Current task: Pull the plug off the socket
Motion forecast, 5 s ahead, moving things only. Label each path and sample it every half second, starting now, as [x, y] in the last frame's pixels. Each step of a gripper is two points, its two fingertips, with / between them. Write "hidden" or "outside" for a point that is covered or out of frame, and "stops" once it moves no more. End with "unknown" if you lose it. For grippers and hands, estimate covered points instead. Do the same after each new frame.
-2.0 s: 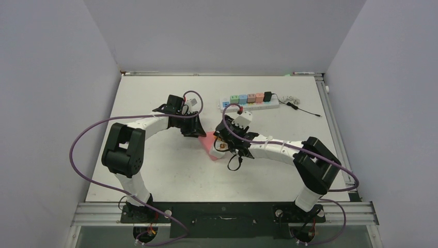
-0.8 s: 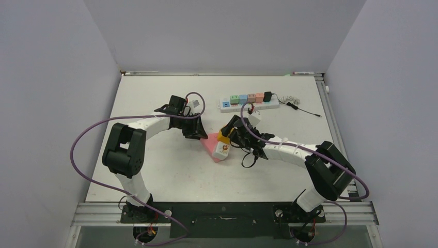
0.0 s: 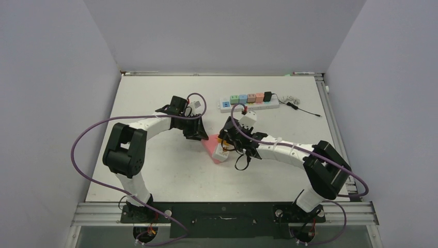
robot's left gripper: [204, 139]/[208, 139] [202, 141]/[206, 140] [202, 140]/[205, 140] [203, 139]/[205, 139] [204, 138]/[205, 138] [205, 138]/[205, 138] [205, 138]/[205, 138] [205, 138]/[205, 138] [202, 138]/[208, 137] [200, 138]/[209, 135] [209, 144]/[216, 141]

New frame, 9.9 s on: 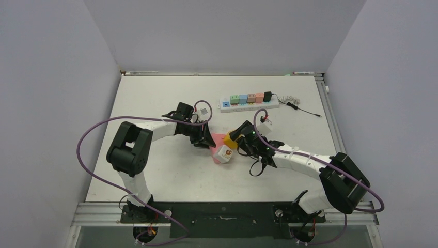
pink triangular socket: [219, 146] [219, 146] [219, 146] [218, 144] [199, 131] [194, 126] [194, 126] [196, 128] [197, 128] stops
white cube plug: [223, 154] [223, 153] [223, 153] [222, 152] [206, 138] [202, 134] [202, 135] [204, 136] [205, 137] stops
yellow cube plug: [231, 141] [229, 143] [229, 143] [233, 141] [259, 132] [282, 145] [286, 147] [287, 147] hidden [305, 149] hidden
robot's left gripper: [212, 147]/[215, 146] [211, 148]/[215, 147] [211, 147]/[214, 146] [210, 146]/[213, 145] [194, 134]/[197, 133] [185, 127]/[189, 127] [187, 130]/[190, 129] [189, 130]/[192, 130] [189, 131]/[193, 130] [192, 133]/[195, 132] [193, 133]/[196, 132]
robot's right gripper: [231, 135]/[239, 142] [226, 134]/[236, 140] [226, 134]/[236, 139] [233, 131]/[243, 136] [257, 124]/[267, 131] [288, 137]/[297, 145] [284, 137]/[294, 146] [285, 132]/[300, 146] [262, 121]/[277, 129] [214, 138]/[228, 138] [202, 137]/[215, 137]

